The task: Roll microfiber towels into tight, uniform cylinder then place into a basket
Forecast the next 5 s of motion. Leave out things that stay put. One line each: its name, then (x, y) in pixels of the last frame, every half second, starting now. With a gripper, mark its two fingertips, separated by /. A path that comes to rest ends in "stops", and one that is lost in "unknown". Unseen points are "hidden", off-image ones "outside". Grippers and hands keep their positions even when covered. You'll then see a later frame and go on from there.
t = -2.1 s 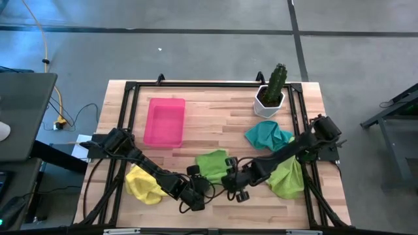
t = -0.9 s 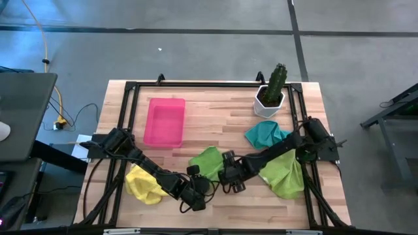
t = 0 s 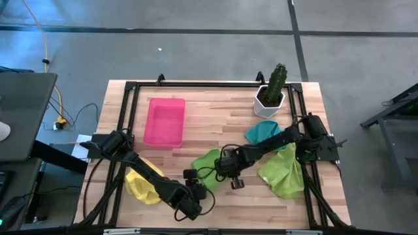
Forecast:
green towel: (209, 168) (214, 169) (217, 166) (218, 163) (219, 163) (220, 166) (220, 171) stops
robot's left gripper: (201, 185)/(202, 192) (207, 183)/(207, 190) (212, 179)/(212, 186) (213, 173)/(214, 179) (213, 169)/(213, 176) (211, 174)/(211, 181) (209, 187)/(210, 194) stops
robot's right gripper: (231, 175)/(231, 175) (233, 178)/(233, 178) (232, 172)/(232, 172) (232, 172)/(232, 172) (232, 172)/(232, 172) (232, 171)/(232, 168) (240, 172)/(236, 167) (235, 184)/(232, 178) (235, 191)/(233, 185) (233, 187)/(231, 181) (233, 186)/(229, 178)

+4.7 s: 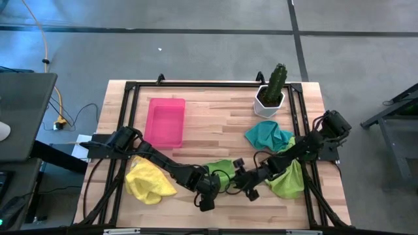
robot's left gripper: (211, 188)/(212, 194) (211, 188)/(212, 194) (212, 188)/(213, 194) (212, 187)/(213, 193) (215, 179)/(215, 186) (216, 176)/(215, 183) (213, 176)/(214, 182) (210, 180)/(211, 187) stops
robot's right gripper: (233, 187)/(230, 181) (232, 184)/(228, 174) (230, 180)/(228, 173) (231, 181)/(231, 180) (232, 181)/(232, 180) (232, 179)/(232, 179) (233, 181)/(233, 180) (235, 181)/(233, 177) (236, 185)/(233, 179) (234, 183)/(231, 175) (233, 181)/(231, 172)

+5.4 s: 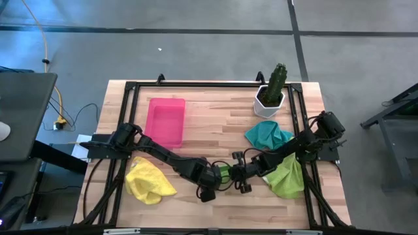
green towel: (221, 174) (220, 183) (223, 186) (227, 184) (228, 184) stops
robot's left gripper: (208, 180)/(210, 186) (197, 176)/(199, 182) (213, 186)/(213, 193) (220, 180)/(220, 187) (218, 183)/(218, 189) (212, 184)/(214, 191) (216, 185)/(218, 191) (217, 184)/(219, 190) (218, 179)/(219, 186) (216, 179)/(217, 186) (226, 180)/(227, 187)
robot's right gripper: (232, 176)/(232, 175) (235, 183)/(235, 183) (236, 186)/(236, 186) (238, 186)/(238, 186) (239, 188)/(238, 185) (237, 184)/(233, 177) (236, 188)/(233, 180) (238, 191)/(234, 182) stops

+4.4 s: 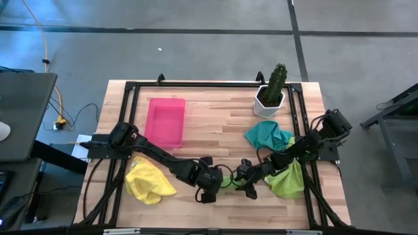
green towel: (229, 183) (230, 184) (230, 184) (229, 178) (228, 173) (228, 169) (228, 167) (224, 164) (208, 147) (187, 126) (174, 130)
robot's left gripper: (216, 178)/(217, 185) (226, 180)/(226, 187) (226, 181)/(227, 188) (223, 191)/(223, 198) (222, 176)/(222, 186) (223, 166)/(223, 178) (220, 164)/(220, 172) (218, 167)/(218, 168) (200, 147)/(200, 148) (175, 124)/(175, 125) (167, 131)/(168, 132)
robot's right gripper: (238, 190)/(237, 181) (238, 190)/(237, 181) (235, 193)/(232, 184) (231, 174)/(232, 165) (231, 173)/(231, 164) (231, 173)/(231, 164) (231, 173)/(231, 164) (231, 173)/(231, 164) (230, 179)/(230, 170) stops

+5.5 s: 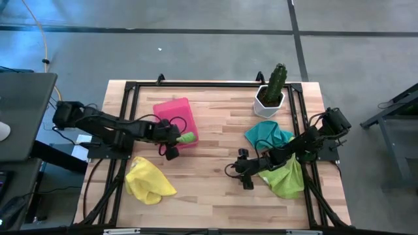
green towel: (181, 139) (181, 137) (181, 134) (181, 133) (180, 134) (180, 134) stops
yellow towel: (148, 182) (148, 182) (148, 182) (148, 182) (148, 182) (153, 181) (164, 179) (181, 174) (185, 172) stops
robot's left gripper: (179, 141)/(179, 142) (178, 143)/(179, 145) (178, 131)/(182, 137) (181, 129)/(185, 136) (170, 163)/(174, 170) (154, 184)/(160, 190) (164, 186)/(169, 193) (203, 166)/(207, 173) (206, 167)/(209, 175) (199, 153)/(203, 160) (194, 146)/(198, 153)
robot's right gripper: (232, 177)/(231, 168) (232, 177)/(231, 168) (232, 177)/(231, 168) (232, 177)/(231, 168) (230, 177)/(230, 168) (225, 178)/(225, 169) (222, 178)/(222, 169) (224, 183)/(223, 174) (222, 175)/(221, 166) (215, 179)/(214, 169) (213, 180)/(212, 170)

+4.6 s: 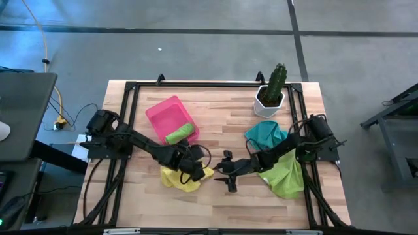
green towel: (180, 133) (178, 130) (177, 123) (175, 116) stops
yellow towel: (184, 172) (184, 172) (184, 172) (184, 172) (184, 172) (184, 172) (184, 172) (199, 174) (209, 165) (215, 154) (218, 149)
pink basket: (172, 123) (170, 120) (167, 113) (165, 108) stops
robot's left gripper: (198, 154)/(202, 161) (193, 143)/(197, 150) (186, 124)/(191, 130) (197, 120)/(202, 125) (199, 157)/(203, 165) (193, 180)/(197, 189) (189, 186)/(192, 196) (193, 180)/(195, 190) (205, 172)/(206, 182) (206, 169)/(208, 179) (202, 165)/(204, 173)
robot's right gripper: (214, 179)/(213, 170) (213, 180)/(213, 170) (214, 180)/(213, 170) (215, 182)/(213, 173) (214, 182)/(212, 173) (204, 181)/(203, 175) (204, 177)/(204, 176) (212, 167)/(212, 167) (218, 143)/(218, 143) (230, 153)/(230, 153) (232, 149)/(232, 149)

